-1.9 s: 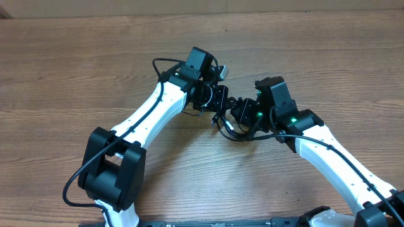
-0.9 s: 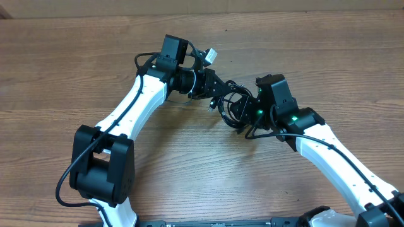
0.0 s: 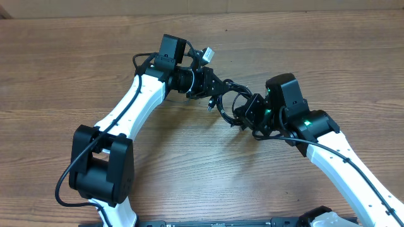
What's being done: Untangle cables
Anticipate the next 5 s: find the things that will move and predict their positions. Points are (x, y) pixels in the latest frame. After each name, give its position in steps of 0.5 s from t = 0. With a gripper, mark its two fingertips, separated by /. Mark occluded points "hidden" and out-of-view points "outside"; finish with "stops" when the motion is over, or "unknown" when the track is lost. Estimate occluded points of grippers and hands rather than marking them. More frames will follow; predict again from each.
tangled black cables: (232, 103) (228, 101) (228, 101) (226, 103) (232, 108) (235, 112) (226, 111) (221, 98) (221, 90) (223, 90) (223, 95)
robot's left gripper: (226, 89)/(227, 89) (220, 87)/(221, 87) (220, 87)/(221, 87) (221, 88)/(222, 88) (222, 93)/(223, 93) (234, 96)/(235, 96) (219, 96)/(219, 95) (203, 86)/(203, 85) stops
robot's right gripper: (237, 113)/(237, 114) (233, 120)/(240, 125) (230, 123)/(234, 126) (230, 121)/(230, 121) (231, 116)/(231, 116) (229, 110)/(240, 116) (233, 107)/(254, 116) (245, 113)/(273, 115) (237, 106)/(264, 101) (241, 102)/(260, 96) (254, 100)/(254, 100)

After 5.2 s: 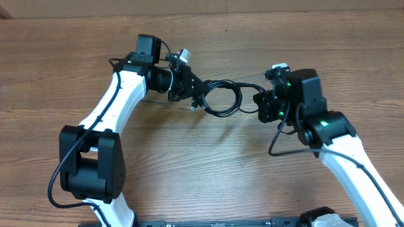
tangled black cables: (223, 98) (231, 106) (232, 110) (230, 104) (233, 98) (239, 92) (238, 91) (236, 92) (234, 93) stops
robot's left gripper: (206, 89)/(207, 89) (220, 96)/(220, 96) (219, 99)/(219, 99) (217, 94)/(217, 94) (218, 84)/(219, 84) (233, 75)/(233, 75) (220, 68)/(220, 68) (220, 71)/(220, 71) (224, 75)/(224, 75) stops
robot's right gripper: (257, 97)/(257, 97) (256, 104)/(256, 104) (254, 108)/(254, 108) (249, 108)/(249, 108) (239, 115)/(239, 115) (238, 117)/(240, 117) (234, 130)/(251, 132) (271, 96)/(298, 96) (266, 90)/(275, 94) (246, 96)/(242, 95) (241, 89)/(238, 89)

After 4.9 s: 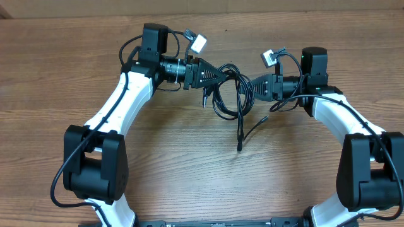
tangled black cables: (234, 95) (234, 96) (236, 96) (236, 96) (236, 95) (241, 91) (248, 90) (253, 91) (258, 93) (262, 95) (264, 98)
robot's left gripper: (225, 77)/(225, 77) (228, 78)/(228, 78) (228, 79)/(228, 79) (228, 78)/(228, 79) (229, 82)/(229, 82) (231, 79)/(229, 90) (219, 79)/(233, 75) (223, 87)/(240, 71) (231, 86)/(248, 83) (250, 97)/(261, 100) (250, 102)/(252, 103)
robot's right gripper: (241, 90)/(238, 89) (235, 93)/(232, 93) (233, 91)/(231, 91) (231, 84)/(231, 84) (230, 75)/(230, 75) (238, 63)/(238, 63) (266, 63)/(266, 63) (275, 65)/(275, 65) (269, 69)/(269, 69) (273, 75)/(273, 75) (279, 75)/(279, 75)

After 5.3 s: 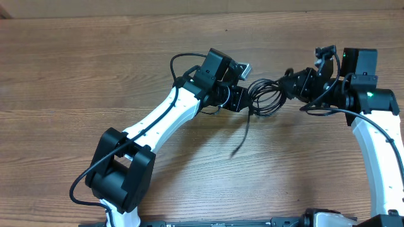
tangled black cables: (266, 99) (264, 104) (262, 112) (256, 108) (252, 106) (251, 107) (251, 107) (251, 107) (251, 108) (251, 107) (247, 103)
robot's left gripper: (250, 102)/(250, 102) (236, 94)/(237, 95) (221, 94)/(243, 94) (227, 95)/(247, 95) (225, 94)/(244, 94) (203, 89)/(224, 85) (190, 91)/(213, 84) (186, 91)/(211, 84) stops
robot's right gripper: (281, 83)/(281, 83) (285, 97)/(285, 97) (279, 95)/(279, 95) (284, 105)/(286, 105) (272, 91)/(295, 100) (252, 81)/(269, 94) (254, 72)/(270, 85) (254, 75)/(273, 88) (255, 78)/(277, 95) (248, 79)/(268, 95) (248, 77)/(248, 77)

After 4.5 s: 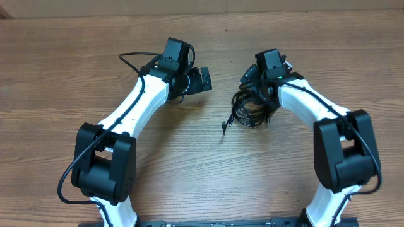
tangled black cables: (251, 107) (247, 103) (246, 91) (250, 85) (250, 91) (248, 91) (240, 90) (229, 87) (217, 84) (212, 71) (208, 62)
robot's left gripper: (184, 90)/(210, 82) (183, 90)/(210, 82) (186, 91)/(211, 84) (213, 85)/(233, 84) (217, 82)/(236, 83) (224, 81)/(243, 83) (234, 95)/(237, 95) (229, 101)/(230, 101) (191, 85)/(191, 85) (186, 63)/(186, 63) (181, 49)/(181, 49)
robot's right gripper: (248, 79)/(268, 95) (248, 77)/(248, 77) (249, 62)/(249, 62) (252, 69)/(252, 69) (250, 72)/(250, 72) (249, 73)/(249, 73) (246, 69)/(246, 69) (278, 39)/(278, 39) (324, 34)/(323, 37) (275, 56)/(279, 68) (249, 68)/(256, 87)

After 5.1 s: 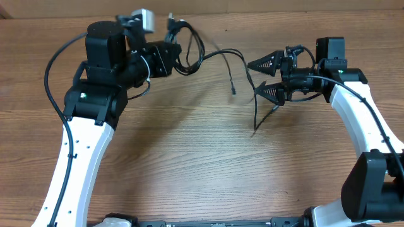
tangled black cables: (207, 61) (199, 72) (199, 71) (200, 68) (202, 66) (205, 89) (209, 107) (213, 111) (218, 112) stops
robot's left gripper: (177, 48)/(177, 48) (171, 57)/(171, 57) (172, 55)/(172, 55) (175, 45)/(175, 45) (179, 46)/(179, 46) (176, 59)/(172, 40) (158, 87)/(166, 54) (171, 99)/(185, 77) (193, 105)/(198, 96) (187, 102)/(192, 86) (194, 111)/(199, 97)
robot's right gripper: (249, 68)/(255, 90) (248, 77)/(255, 83) (248, 61)/(259, 46) (217, 86)/(222, 65) (204, 88)/(210, 64) (204, 86)/(204, 86) (205, 94)/(205, 94) (204, 93)/(204, 93) (204, 93)/(204, 93) (212, 92)/(212, 92) (216, 90)/(216, 90)

